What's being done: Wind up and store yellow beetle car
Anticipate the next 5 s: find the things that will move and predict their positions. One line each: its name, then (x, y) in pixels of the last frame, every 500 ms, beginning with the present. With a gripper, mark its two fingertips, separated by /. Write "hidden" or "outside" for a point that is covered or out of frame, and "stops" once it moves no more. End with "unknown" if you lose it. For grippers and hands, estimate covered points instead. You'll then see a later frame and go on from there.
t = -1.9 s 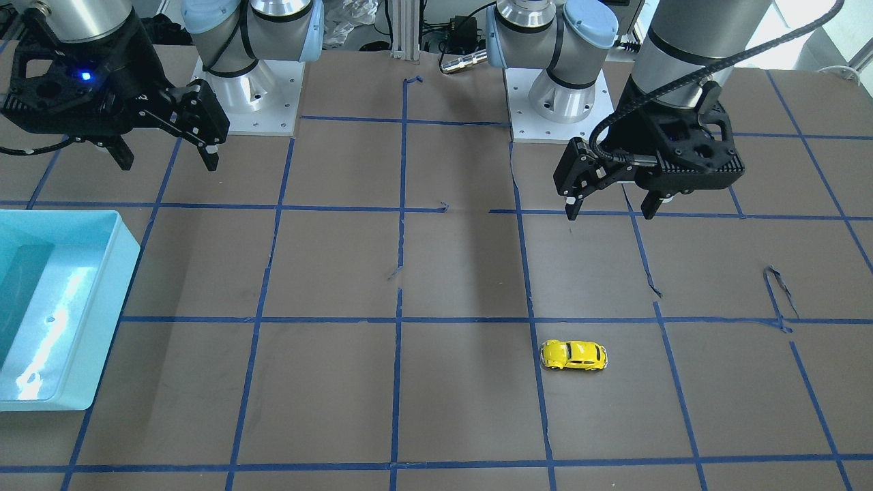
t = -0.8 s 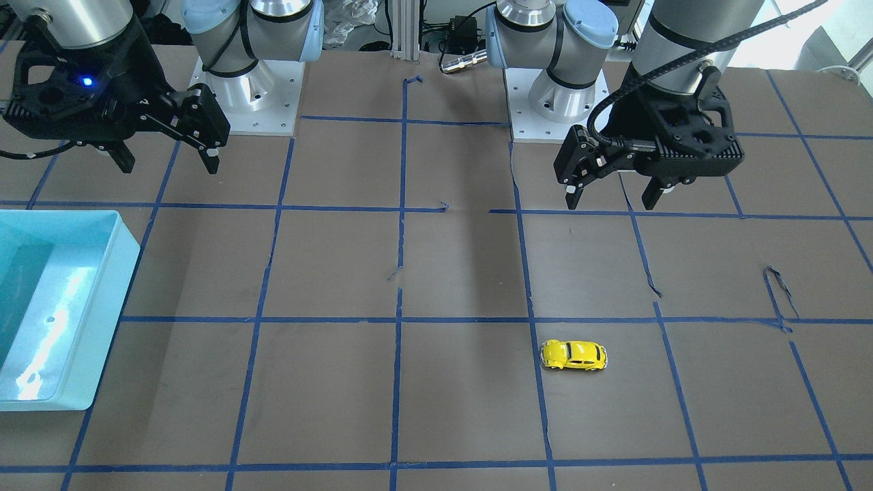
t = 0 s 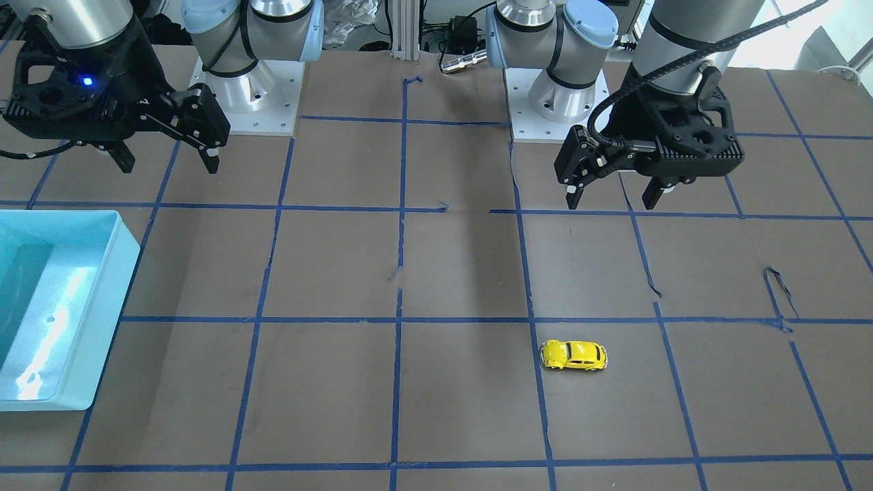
robot's left gripper: (642, 205)/(572, 205) (643, 205)/(573, 205) (641, 200)/(572, 200) (631, 201)/(565, 202) (617, 233)/(555, 226) (619, 285)/(570, 250) (620, 335)/(595, 284) (603, 363)/(593, 312) (595, 375)/(580, 326) (580, 377)/(569, 328) (579, 378)/(568, 330)

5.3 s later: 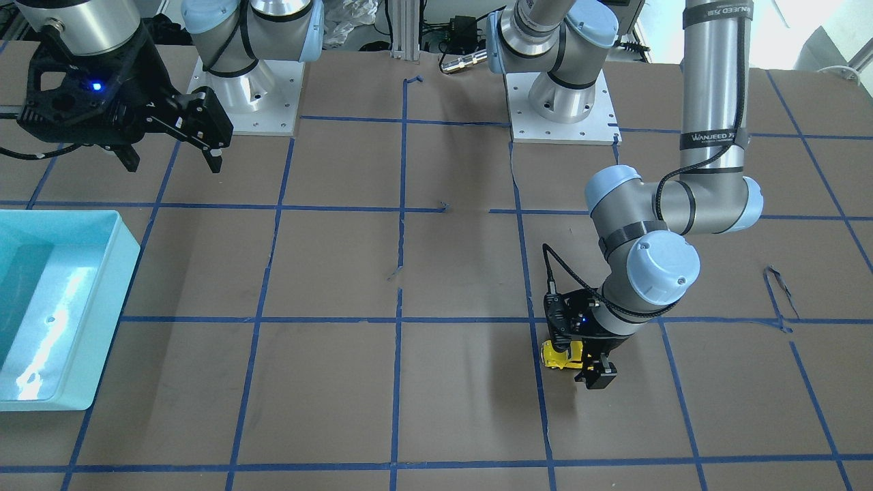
yellow beetle toy car: (574, 355) (574, 355) (582, 355) (604, 356) (619, 355) (631, 353) (553, 358) (371, 371) (270, 380) (189, 388) (134, 394)
robot's left gripper: (578, 376)/(568, 329) (578, 371)/(569, 330) (577, 362)/(572, 341) (605, 364)/(601, 343) (637, 361)/(630, 340) (654, 360)/(644, 334) (664, 369)/(644, 322) (647, 360)/(621, 313) (625, 334)/(587, 290) (629, 323)/(585, 282) (645, 292)/(586, 261)

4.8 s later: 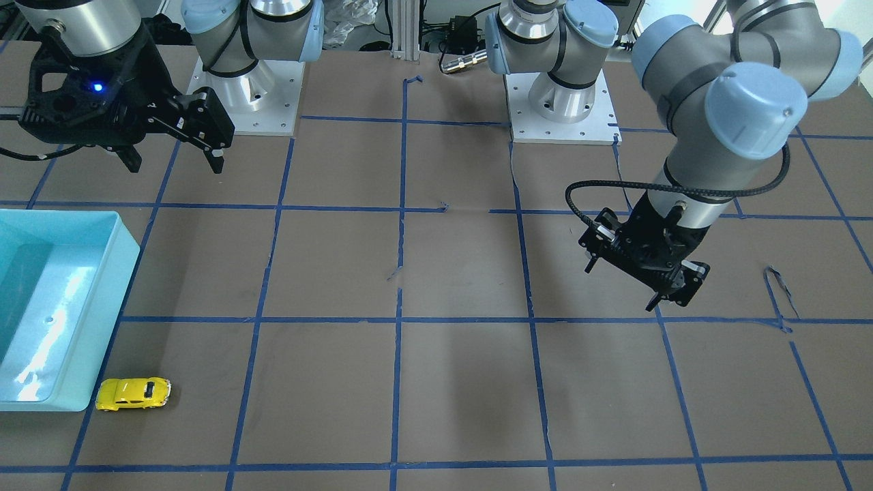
robot's left gripper: (644, 305)/(589, 270) (628, 253)/(561, 235) (630, 207)/(561, 205) (652, 188)/(584, 193) (673, 185)/(606, 191) stops
robot's right gripper: (217, 166)/(141, 166) (217, 166)/(141, 166) (217, 166)/(141, 166) (218, 168)/(143, 169) (227, 187)/(156, 194) (239, 229)/(175, 241) (247, 268)/(188, 279) (224, 289)/(168, 310) (184, 313)/(129, 348) (155, 334)/(110, 384) (134, 354)/(108, 411)

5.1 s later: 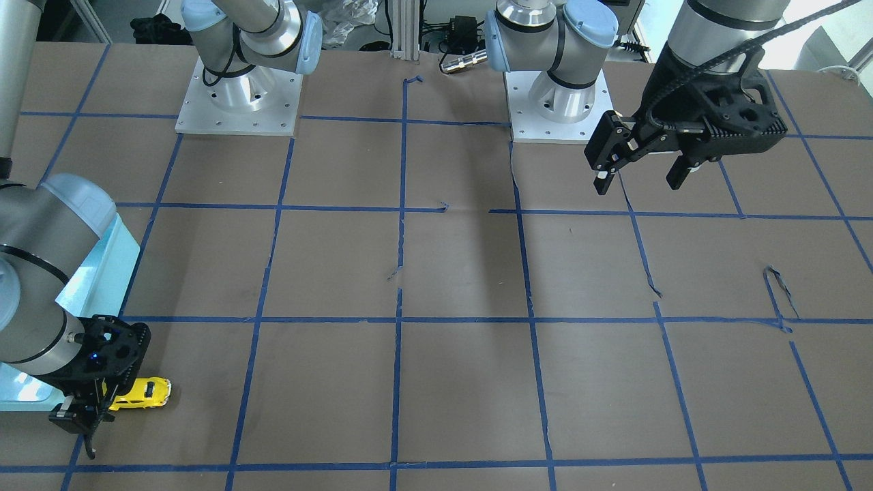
yellow beetle toy car: (134, 394) (134, 394) (134, 394) (133, 394) (132, 393) (126, 384) (92, 360) (48, 331) (18, 308) (28, 305) (38, 302)
robot's right gripper: (134, 358)/(111, 416) (141, 369)/(129, 425) (147, 367)/(138, 422) (147, 367)/(140, 415) (144, 377)/(140, 403) (135, 372)/(129, 399) (126, 340)/(119, 368) (65, 312)/(53, 340) (13, 286)/outside (29, 281)/(18, 305) (47, 290)/(39, 313)

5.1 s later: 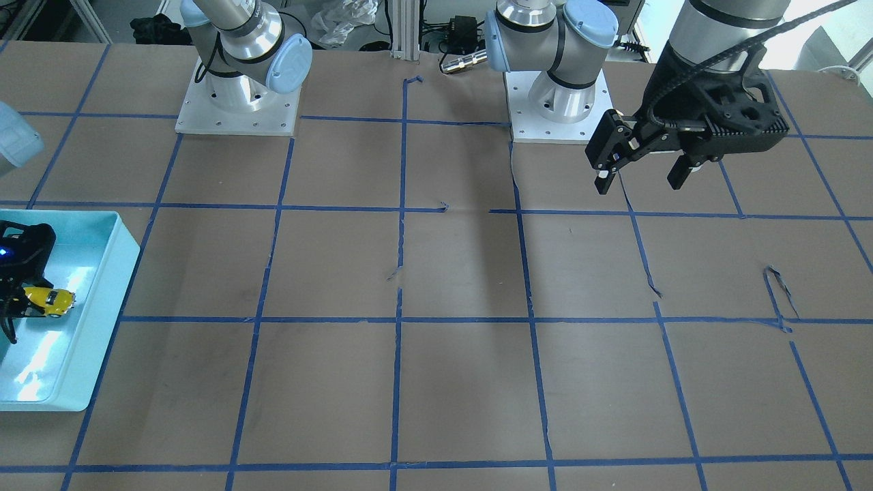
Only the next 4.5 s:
robot's right gripper: (49, 291)/(41, 313) (52, 292)/(45, 314) (52, 278)/(37, 323) (28, 274)/(6, 323) outside outside (5, 136)/outside (104, 146)/(26, 182) (195, 154)/(116, 174) (257, 164)/(182, 167)

